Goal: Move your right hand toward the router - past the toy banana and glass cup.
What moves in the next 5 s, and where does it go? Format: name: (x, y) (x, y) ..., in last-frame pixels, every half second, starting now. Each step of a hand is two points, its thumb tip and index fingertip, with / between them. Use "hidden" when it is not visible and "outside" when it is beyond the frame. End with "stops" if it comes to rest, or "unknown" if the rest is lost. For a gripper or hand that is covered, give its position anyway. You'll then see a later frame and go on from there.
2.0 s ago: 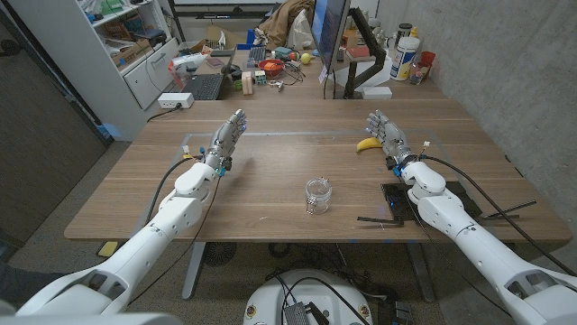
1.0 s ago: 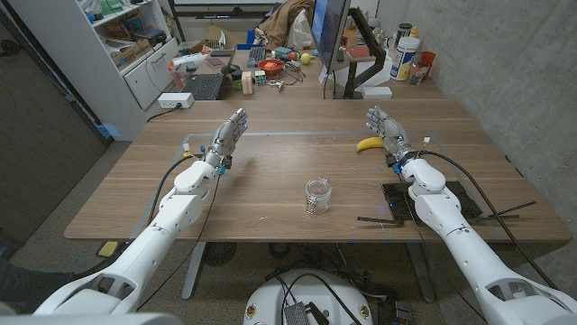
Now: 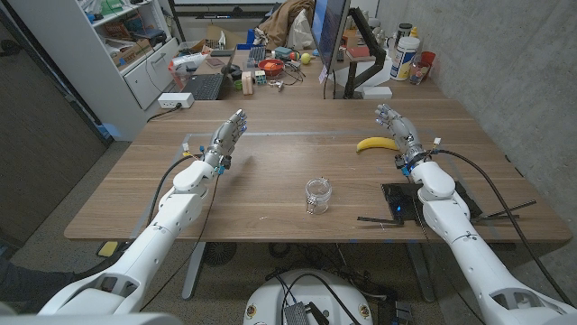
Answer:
right robot hand: (389, 113)/(384, 105) (389, 112)/(384, 105) (390, 111)/(383, 104) (392, 112)/(383, 106) (394, 112)/(384, 107) (397, 113)/(387, 107) (403, 112)/(393, 107) (408, 112)/(398, 107) (413, 113)/(403, 107) (417, 113)/(408, 108) (420, 116)/(411, 110)

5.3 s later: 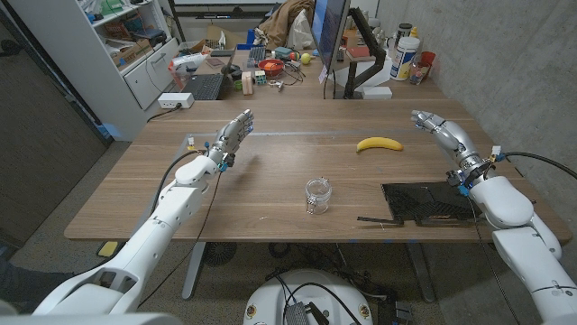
left robot hand: (243, 118)/(249, 110) (245, 117)/(251, 109) (246, 116)/(252, 108) (249, 116)/(255, 108) (252, 115)/(257, 107) (252, 114)/(257, 105) stops
right robot hand: (422, 117)/(413, 112) (424, 121)/(416, 115) (426, 124)/(419, 118) (425, 127)/(421, 120) (424, 131)/(423, 123) (423, 136)/(425, 126) (422, 142)/(426, 129) (420, 147)/(426, 134) (418, 152)/(424, 137) (416, 158)/(421, 144) (414, 163)/(420, 150)

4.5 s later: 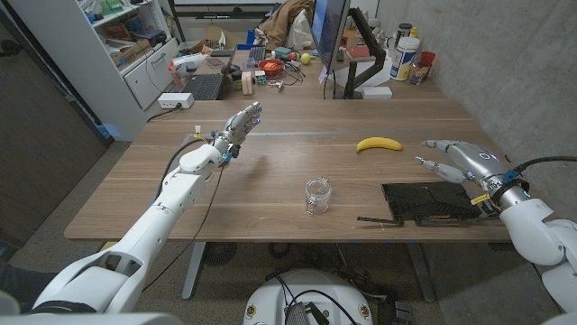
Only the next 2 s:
right robot hand: (416, 158)/(421, 144) (414, 163)/(420, 150) (412, 169)/(417, 156) (409, 175)/(415, 163) (408, 179)/(414, 167)

